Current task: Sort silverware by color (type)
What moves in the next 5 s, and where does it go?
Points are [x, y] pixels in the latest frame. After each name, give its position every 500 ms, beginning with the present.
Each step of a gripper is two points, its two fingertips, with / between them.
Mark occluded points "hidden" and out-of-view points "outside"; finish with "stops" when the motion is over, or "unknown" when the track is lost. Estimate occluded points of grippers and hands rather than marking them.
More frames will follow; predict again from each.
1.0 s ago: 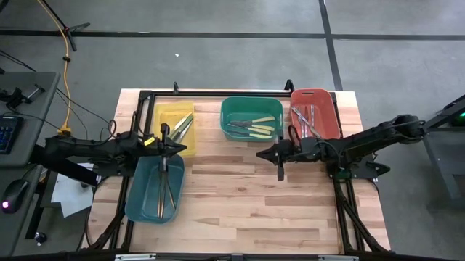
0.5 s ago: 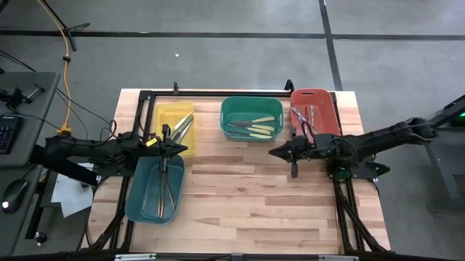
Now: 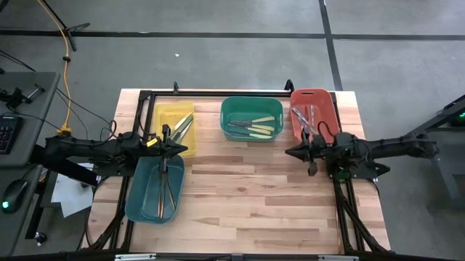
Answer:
robot's left gripper: [188, 149]/[188, 149] [188, 149]/[188, 149] [188, 149]/[188, 149] [179, 143]/[179, 143] [180, 144]/[180, 144] [184, 149]/[184, 150] stops
robot's right gripper: [285, 152]/[285, 152] [287, 152]/[287, 152] [286, 151]/[286, 151] [286, 152]/[286, 152] [295, 147]/[295, 147] [295, 151]/[295, 151] [294, 152]/[294, 152] stops

